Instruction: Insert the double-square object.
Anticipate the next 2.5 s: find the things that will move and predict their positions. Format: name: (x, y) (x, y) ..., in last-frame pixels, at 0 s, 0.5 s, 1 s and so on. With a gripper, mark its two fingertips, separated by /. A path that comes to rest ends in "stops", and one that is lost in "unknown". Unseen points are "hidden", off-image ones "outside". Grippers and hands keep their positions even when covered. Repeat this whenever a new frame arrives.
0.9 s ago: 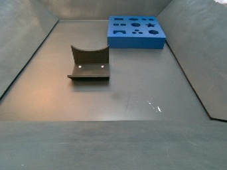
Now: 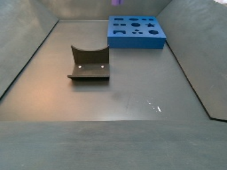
purple double-square peg: (117, 1) (118, 5) (121, 7) (121, 10) (120, 13) (120, 15)
robot gripper: outside outside (129, 1)/(127, 0) (127, 7)/(126, 5) (126, 12)/(125, 10) (124, 17)/(123, 15)

